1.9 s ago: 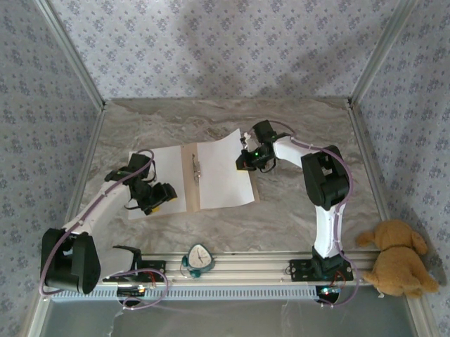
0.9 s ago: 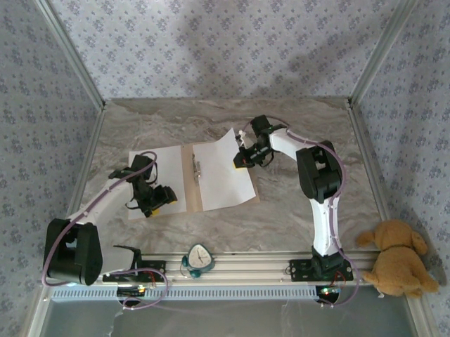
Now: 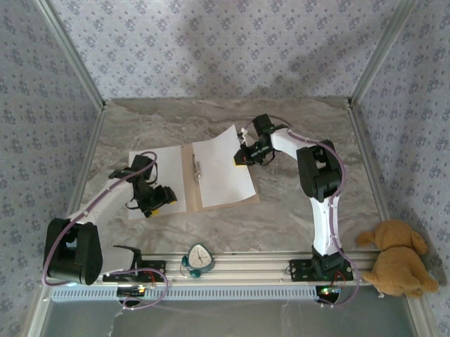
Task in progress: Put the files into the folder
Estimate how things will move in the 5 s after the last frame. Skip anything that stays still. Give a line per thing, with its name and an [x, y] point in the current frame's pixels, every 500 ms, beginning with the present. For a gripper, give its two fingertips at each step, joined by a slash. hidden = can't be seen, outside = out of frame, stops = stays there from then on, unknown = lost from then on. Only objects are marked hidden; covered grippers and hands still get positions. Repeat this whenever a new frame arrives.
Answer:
robot's left gripper: [159, 211]/[173, 203] [159, 211]/[173, 203] [159, 212]/[173, 203] [159, 211]/[173, 203] [166, 184]/[178, 178] [168, 182]/[180, 176] [168, 182]/[180, 176] [168, 183]/[180, 177] [168, 183]/[180, 177] [168, 184]/[180, 178] [166, 168]/[179, 163]
robot's right gripper: [235, 165]/[235, 165] [234, 164]/[234, 164] [234, 166]/[241, 166] [236, 165]/[251, 165] [236, 156]/[251, 159] [223, 173]/[239, 175] [222, 174]/[239, 175] [223, 179]/[240, 180] [224, 182]/[241, 182] [223, 181]/[241, 180] [219, 173]/[237, 172]

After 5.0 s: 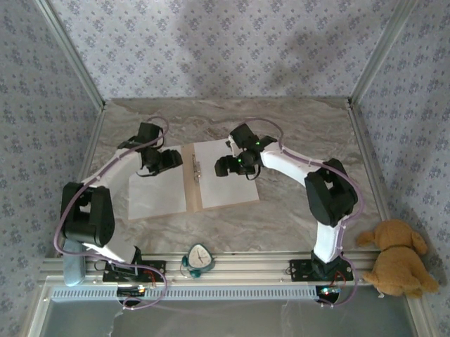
robot's left gripper: [166, 169]/[179, 163] [172, 143]/[183, 140] [186, 151]/[191, 149] [190, 153]/[193, 151] [189, 153]/[195, 150] [192, 146]/[199, 144] [197, 155]/[203, 152] [197, 156]/[204, 153] [194, 153]/[201, 149] stops
robot's right gripper: [219, 173]/[237, 172] [230, 175]/[248, 175] [238, 177]/[256, 178] [240, 177]/[258, 179] [241, 178]/[259, 181] [241, 178]/[259, 180] [241, 177]/[259, 179] [240, 177]/[258, 180] [230, 189]/[247, 191] [226, 194]/[244, 195] [225, 196]/[243, 198]

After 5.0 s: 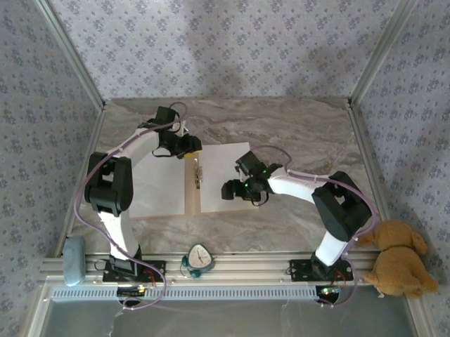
tan folder with metal clip: [193, 180] [193, 180] [193, 180] [193, 180] [193, 180] [193, 180] [193, 180] [193, 180] [201, 175] [217, 171] [226, 170]
white paper sheet: [227, 177] [227, 177] [227, 177] [227, 177] [227, 177] [227, 177] [227, 177] [227, 177] [236, 174] [250, 170] [259, 168]
robot's left gripper: [194, 154]/[201, 150] [194, 154]/[201, 150] [194, 154]/[201, 150] [194, 155]/[201, 151] [194, 156]/[202, 152] [199, 158]/[206, 154] [197, 167]/[204, 163] [152, 179]/[158, 175] [149, 196]/[155, 193] [170, 188]/[176, 185] [186, 191]/[192, 190]
robot's right gripper: [225, 196]/[243, 198] [224, 198]/[242, 199] [224, 198]/[242, 199] [224, 186]/[242, 188] [224, 190]/[241, 192] [223, 191]/[241, 194] [222, 189]/[240, 192] [220, 184]/[237, 187] [215, 178]/[232, 181] [221, 171]/[238, 175] [229, 160]/[246, 164]

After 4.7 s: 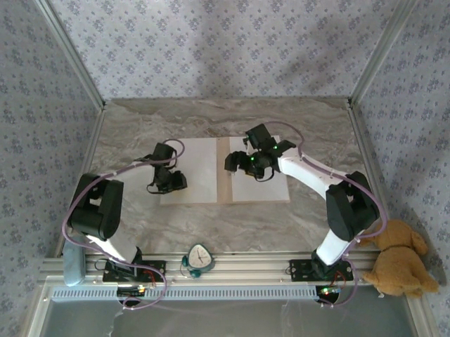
robot's left gripper: [178, 188]/[184, 187] [186, 191]/[192, 190] [184, 194]/[191, 192] stops
robot's right gripper: [227, 168]/[244, 173] [230, 158]/[246, 161] [229, 160]/[238, 160] [231, 163]/[237, 163] [232, 164]/[236, 164] [232, 166]/[235, 166] [232, 167]/[235, 167] [232, 166]/[236, 166] [230, 162]/[236, 162] [231, 164]/[235, 164] [231, 166]/[234, 166]

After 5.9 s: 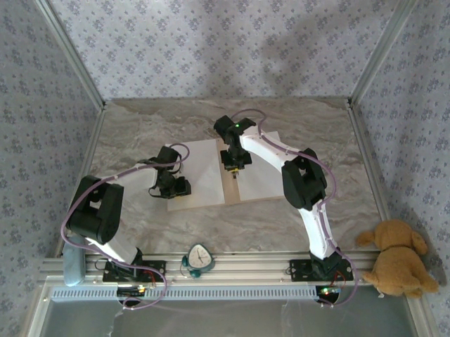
robot's right gripper: [233, 170]/[235, 169] [233, 172]/[236, 172] [231, 165]/[235, 165] [228, 161]/[234, 160] [229, 165]/[233, 165] [231, 168]/[233, 167] [231, 169]/[234, 169] [232, 171]/[234, 171] [232, 171]/[234, 171] stops

